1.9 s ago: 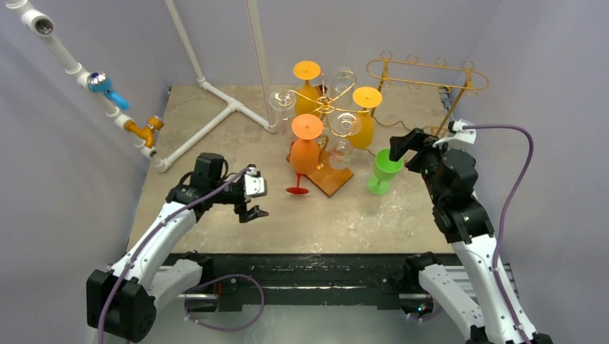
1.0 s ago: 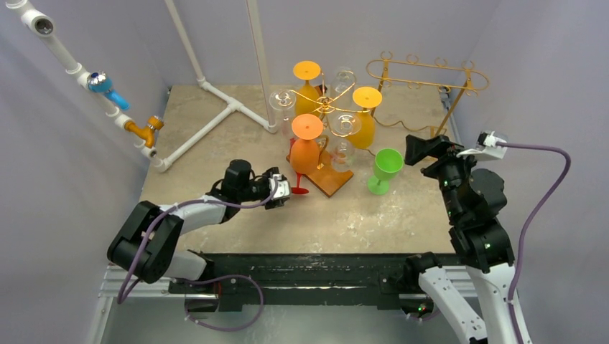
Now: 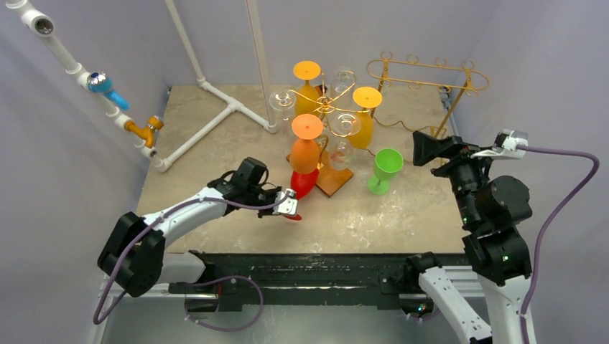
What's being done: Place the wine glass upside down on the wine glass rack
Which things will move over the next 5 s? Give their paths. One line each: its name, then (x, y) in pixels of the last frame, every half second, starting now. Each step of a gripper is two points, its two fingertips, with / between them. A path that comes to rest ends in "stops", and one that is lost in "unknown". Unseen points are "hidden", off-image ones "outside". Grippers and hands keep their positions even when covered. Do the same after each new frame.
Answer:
red wine glass: (302, 187) (295, 204) (299, 212) (304, 218) (297, 228) (298, 226) (305, 220) (315, 208) (360, 154) (408, 116) (414, 123)
robot's left gripper: (289, 211)/(288, 213) (271, 229)/(270, 230) (275, 235)/(274, 237) (276, 236)/(275, 238) (276, 235)/(275, 237) (281, 229)/(280, 230) (291, 212)/(286, 220) (299, 146)/(292, 192) (256, 63)/(283, 107) (261, 61)/(287, 102) (270, 68)/(295, 105)
robot's right gripper: (416, 129)/(447, 135) (368, 143)/(392, 123) (316, 192)/(320, 152) (308, 239)/(304, 200) (295, 238)/(297, 200) (294, 236)/(298, 198) (297, 229)/(302, 198) (305, 221)/(316, 193) (352, 150)/(380, 139) (396, 109)/(425, 114) (404, 117)/(428, 123)

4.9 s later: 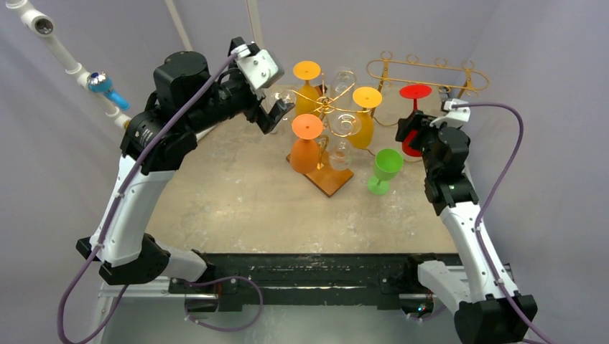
red wine glass: (415, 124) (409, 116) (411, 112) (407, 114) stops
green wine glass: (384, 170) (384, 170) (384, 170) (384, 170) (384, 170) (384, 170) (384, 170) (385, 166) (382, 156) (379, 146) (376, 137)
robot's left gripper: (269, 67)/(294, 105) (274, 72)/(296, 109) (275, 75)/(297, 112) (273, 92)/(291, 129) (273, 95)/(291, 132) (275, 99)/(291, 136) (275, 104)/(291, 141) (278, 121)/(291, 157) (287, 140)/(297, 173) (297, 130)/(307, 164) (324, 120)/(332, 150)
robot's right gripper: (403, 119)/(428, 125) (397, 110)/(421, 114) (400, 107)/(422, 111) (397, 108)/(418, 113) (394, 110)/(418, 117) (407, 124)/(431, 134) (395, 156)/(414, 166) (402, 162)/(402, 163) (426, 154)/(426, 154) (407, 130)/(407, 130) (402, 119)/(402, 118)

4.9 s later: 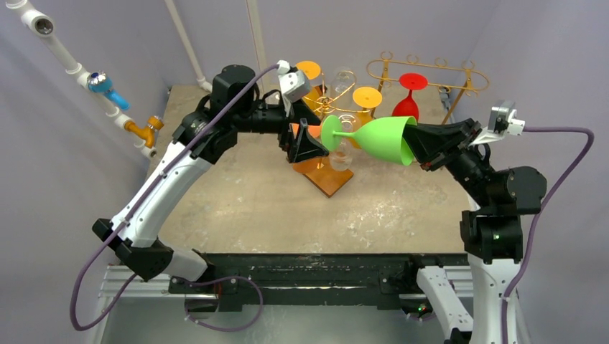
green wine glass: (376, 138) (374, 129) (356, 133) (314, 140) (308, 133) (305, 134) (338, 129) (415, 114) (425, 116) (431, 119) (437, 117)
robot's left gripper: (321, 122)/(329, 152) (333, 128)/(335, 133) (326, 111)/(327, 116) (281, 98)/(282, 102) (290, 90)/(290, 93) (288, 96)/(288, 99) (282, 85)/(290, 117) (260, 92)/(277, 138) (272, 92)/(290, 134) stops
robot's right gripper: (402, 120)/(402, 120) (398, 112)/(398, 111) (381, 138)/(395, 115) (378, 150)/(391, 127) (321, 140)/(331, 119) (288, 158)/(301, 134) (296, 166)/(307, 146) (381, 122)/(406, 118) (403, 135)/(426, 140) (414, 129)/(436, 136) (413, 124)/(434, 131)

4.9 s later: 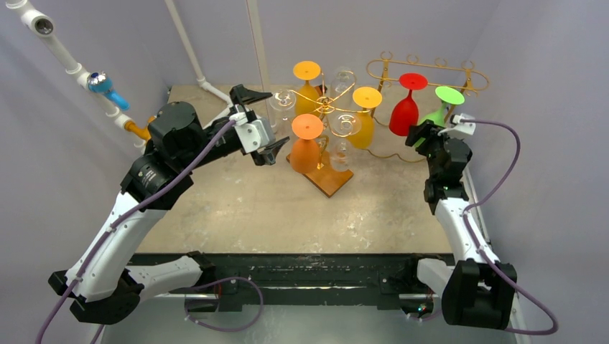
robot's right gripper: (413, 126)/(434, 132) (415, 116)/(436, 123) (414, 119)/(435, 126) (416, 120)/(441, 131) (421, 120)/(446, 132) (418, 124)/(443, 137) (420, 123)/(444, 137) (424, 124)/(447, 139) (423, 126)/(448, 139) (419, 138)/(448, 144) (411, 155)/(439, 162)

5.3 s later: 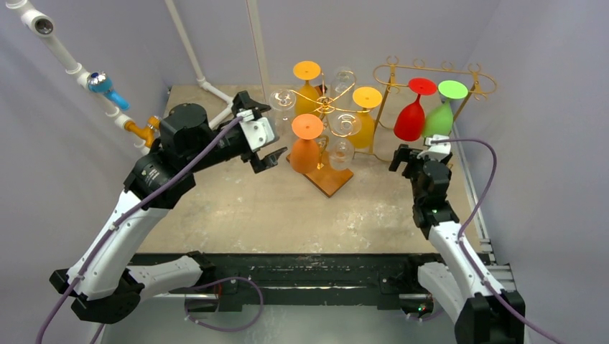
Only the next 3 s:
robot's left gripper: (270, 108)/(287, 147) (217, 127)/(243, 148) (216, 158)/(241, 169) (212, 159)/(236, 163) stops
robot's right gripper: (396, 151)/(425, 155) (392, 163)/(419, 170) (402, 169)/(428, 180) (400, 155)/(426, 163) (400, 150)/(426, 158) (399, 144)/(426, 152) (399, 146)/(425, 153)

